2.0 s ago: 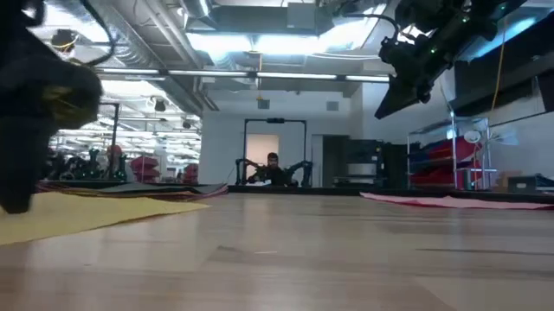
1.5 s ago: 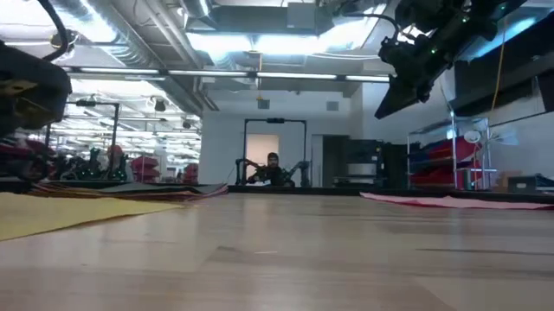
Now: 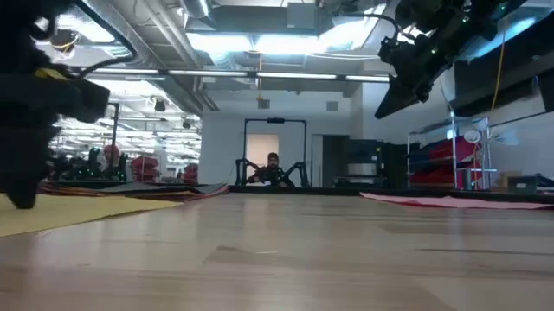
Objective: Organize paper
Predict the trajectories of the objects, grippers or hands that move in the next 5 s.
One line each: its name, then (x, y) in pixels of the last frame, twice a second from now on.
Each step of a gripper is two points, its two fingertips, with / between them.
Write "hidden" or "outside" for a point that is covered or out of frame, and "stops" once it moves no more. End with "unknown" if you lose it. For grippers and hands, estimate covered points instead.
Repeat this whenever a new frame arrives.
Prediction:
yellow paper sheet: (50, 211) (37, 209) stops
gray paper sheet: (145, 187) (145, 187) (145, 187) (145, 187) (145, 187) (145, 187) (144, 188) (144, 187) (149, 179) (158, 173) (194, 187)
left gripper: (21, 209)/(29, 207) (0, 195)/(0, 193) (59, 170)/(62, 168) (107, 166)/(112, 164) (121, 176)/(128, 174) (136, 187)/(144, 185) (138, 194)/(145, 191) (140, 191)/(145, 189) (176, 166)/(180, 164) (207, 152)/(210, 150) (267, 149)/(271, 146)

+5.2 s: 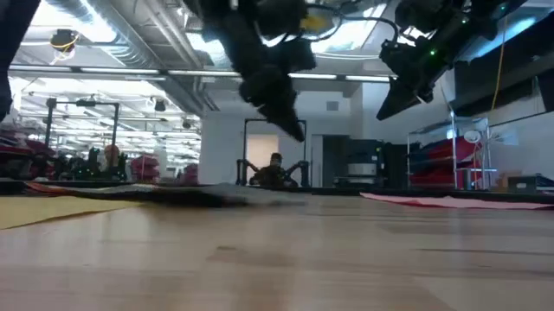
gray paper sheet: (212, 194) (215, 194) (222, 196) (237, 198) (237, 197) (270, 199) (293, 200) (298, 200) (306, 201) (315, 201) (312, 201)
left gripper: (300, 143)/(304, 140) (272, 160)/(276, 158) (254, 178)/(259, 177) (275, 194)/(279, 193) (265, 189)/(269, 188) (276, 201)/(280, 200) (274, 193)/(278, 192) (266, 186)/(270, 184) (277, 183)/(282, 181) (289, 180)/(293, 179) (284, 199)/(289, 198)

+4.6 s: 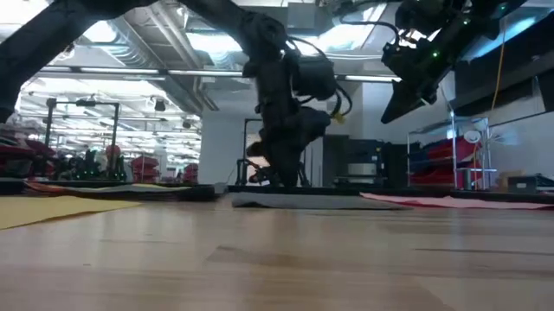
gray paper sheet: (315, 201) (312, 200) (308, 200) (313, 199) (317, 198) (331, 200) (326, 200) (321, 200) (318, 200) (314, 200) (313, 200)
left gripper: (289, 188)/(293, 187) (283, 202)/(287, 200) (279, 201)/(283, 200) (284, 199)/(289, 197) (290, 196)/(294, 194) (297, 194)/(303, 192) (287, 198)/(291, 195) (276, 201)/(279, 197) (272, 201)/(276, 198) stops

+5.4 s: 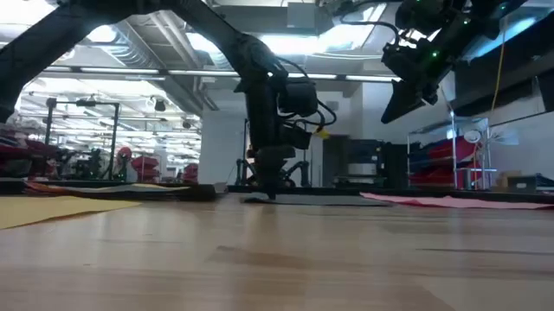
left gripper: (271, 200)/(274, 198) (271, 196)/(274, 195) (270, 193)/(274, 191) (284, 190)/(287, 188) (304, 191)/(306, 188) (308, 200)/(310, 196) (310, 200)/(311, 197) (310, 200)/(312, 198) (310, 202)/(313, 199) stops

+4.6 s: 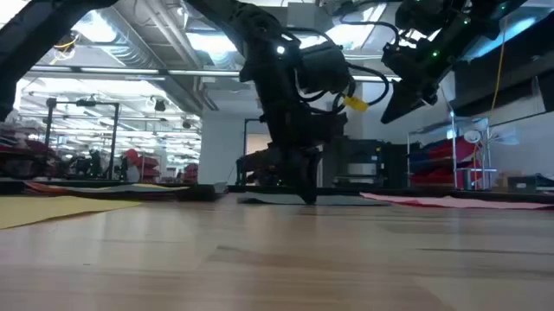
gray paper sheet: (138, 189) (138, 189) (138, 189) (138, 189) (138, 189) (138, 189) (138, 189) (138, 189) (138, 189) (140, 189) (157, 179)
left gripper: (309, 205)/(313, 202) (309, 205)/(313, 202) (309, 205)/(313, 202) (308, 197)/(312, 195) (292, 182)/(295, 179) (257, 172)/(261, 169) (222, 162)/(227, 159) (201, 164)/(206, 161) (200, 186)/(205, 181) (193, 200)/(200, 194) (205, 174)/(212, 170)

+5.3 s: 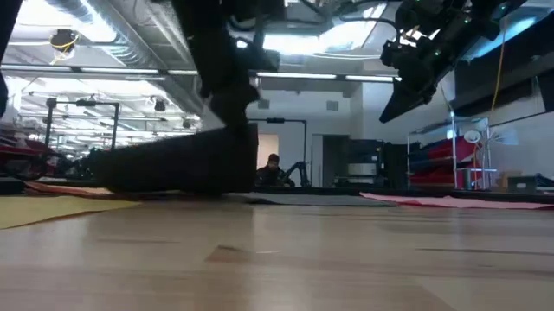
gray paper sheet: (179, 164) (228, 155) (267, 158) (292, 162) (302, 165) (308, 167) (314, 173) (322, 189) (326, 199) stops
left gripper: (237, 136)/(242, 131) (285, 121)/(290, 116) (325, 126)/(331, 121) (355, 138)/(359, 133) (365, 144)/(369, 139) (369, 148)/(373, 142) (376, 152)/(380, 145) (377, 150)/(384, 144) (360, 145)/(369, 141) (338, 118)/(346, 115) (322, 87)/(330, 83)
right gripper: (379, 120)/(383, 123) (379, 120)/(383, 123) (379, 120)/(383, 123) (379, 120)/(383, 123) (379, 120)/(383, 123) (379, 120)/(383, 123) (379, 120)/(383, 123) (379, 120)/(383, 123) (380, 120)/(384, 123) (374, 101)/(378, 105) (366, 76)/(370, 80)

